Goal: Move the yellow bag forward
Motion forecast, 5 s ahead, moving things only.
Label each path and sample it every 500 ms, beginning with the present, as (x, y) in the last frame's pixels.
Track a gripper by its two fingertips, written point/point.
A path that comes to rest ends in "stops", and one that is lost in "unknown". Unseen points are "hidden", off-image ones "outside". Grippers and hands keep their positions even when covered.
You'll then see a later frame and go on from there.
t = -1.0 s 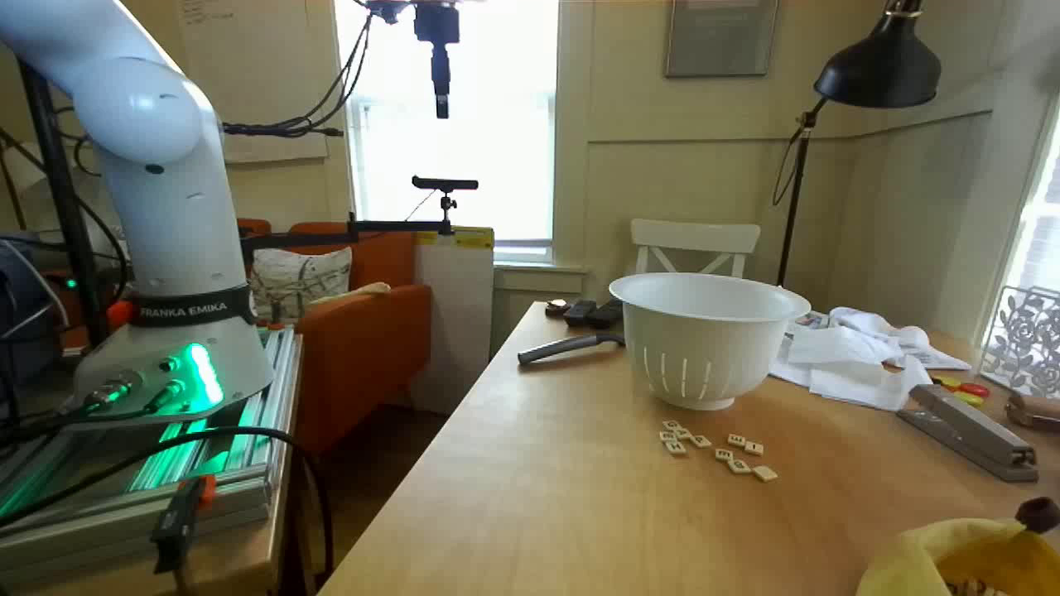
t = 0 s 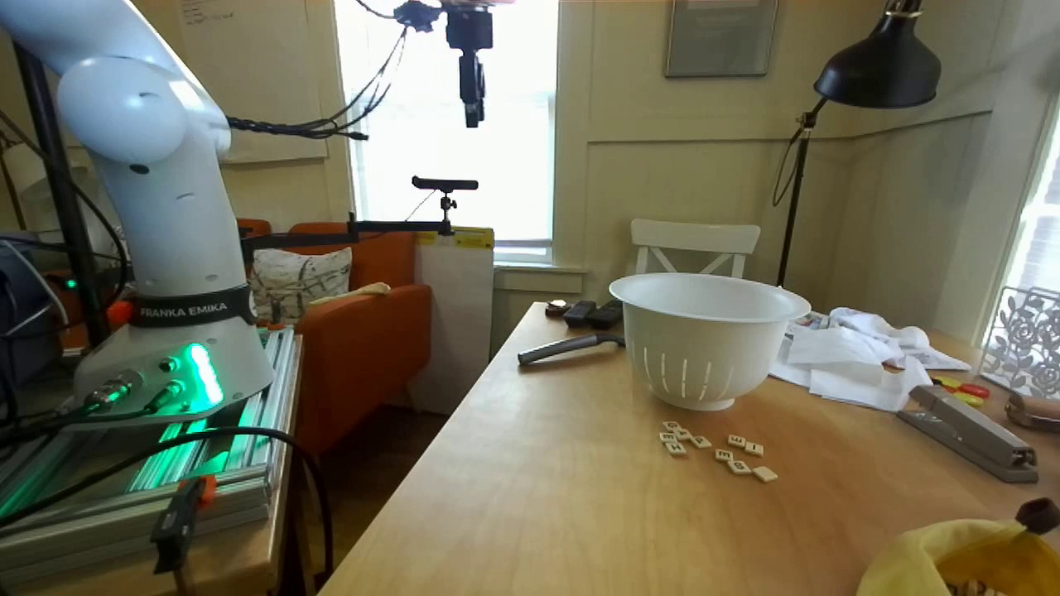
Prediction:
gripper: (476, 127)/(482, 121) (574, 151)/(595, 141) (660, 193)/(705, 183) (715, 256)/(772, 252) (721, 257)/(779, 252) (815, 344)/(861, 332) (826, 387)/(878, 383) (867, 389)/(876, 364) (923, 464)/(879, 405) (949, 549)/(877, 466) (944, 561)/(865, 476)

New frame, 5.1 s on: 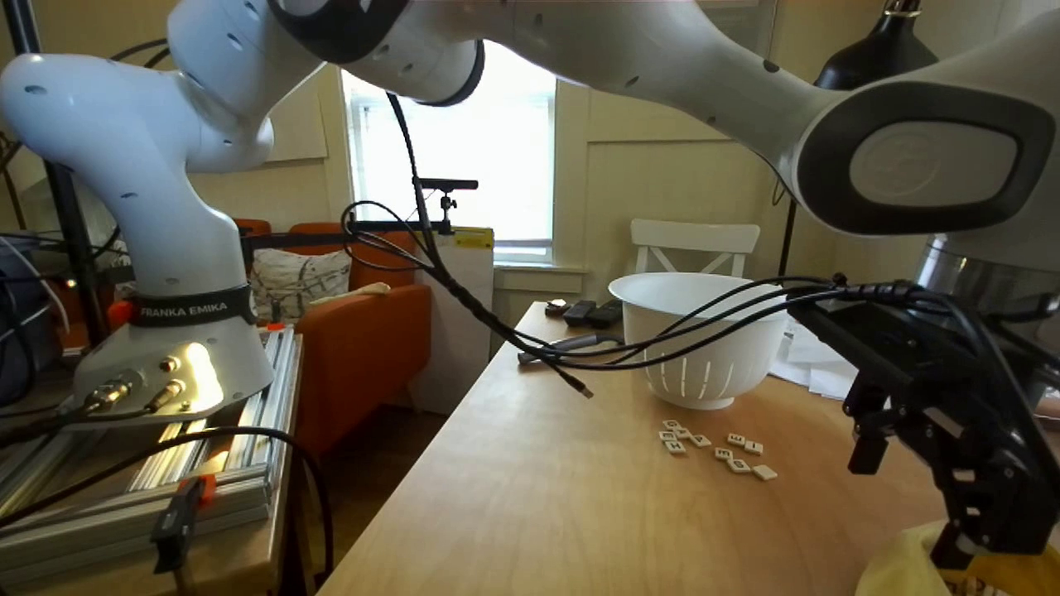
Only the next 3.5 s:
yellow bag of letter tiles: (977, 583) (964, 581) (937, 574) (888, 562) (777, 538) (703, 523) (622, 481) (561, 442)
gripper: (943, 565)/(863, 479) (887, 561)/(845, 511) (846, 539)/(843, 535) (786, 514)/(784, 511) (689, 490)/(687, 487) (618, 495)/(617, 493) (558, 461)/(556, 459) (493, 424)/(492, 422)

